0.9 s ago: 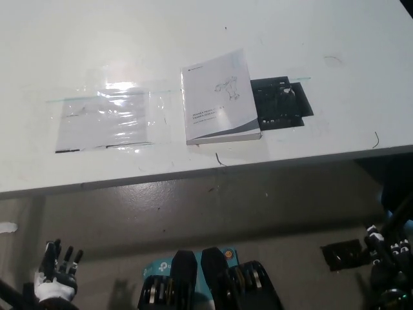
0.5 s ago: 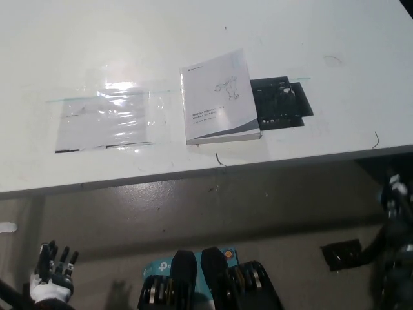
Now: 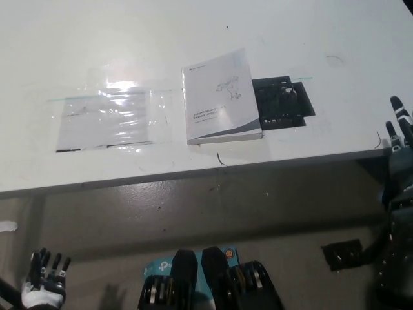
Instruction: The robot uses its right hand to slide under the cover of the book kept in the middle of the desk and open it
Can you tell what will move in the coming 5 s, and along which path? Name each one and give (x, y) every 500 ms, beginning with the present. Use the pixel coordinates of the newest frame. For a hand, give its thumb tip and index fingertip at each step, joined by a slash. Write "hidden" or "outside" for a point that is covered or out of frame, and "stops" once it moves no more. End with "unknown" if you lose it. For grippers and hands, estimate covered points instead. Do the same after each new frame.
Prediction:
white paperback manual: (219, 99) (219, 99) (219, 99) (219, 99) (215, 97) (214, 98) (214, 98) (213, 96) (209, 92) (196, 90) (186, 92)
left robot hand: (35, 253)/(44, 249) (34, 253)/(43, 249) (35, 252)/(44, 249) (37, 252)/(45, 249) (35, 258)/(44, 254) (34, 260)/(43, 256) (33, 260)/(42, 256) (33, 260)/(41, 257) (29, 263)/(37, 260) (28, 264)/(36, 261) (33, 255)/(41, 253)
right robot hand: (394, 98)/(412, 108) (348, 59)/(384, 63) (275, 93)/(304, 87) (253, 102)/(282, 91) (236, 93)/(274, 78) (235, 88)/(276, 68) (217, 104)/(262, 85) (198, 108)/(237, 84) (162, 80)/(192, 43) (137, 100)/(164, 56) (144, 130)/(171, 91)

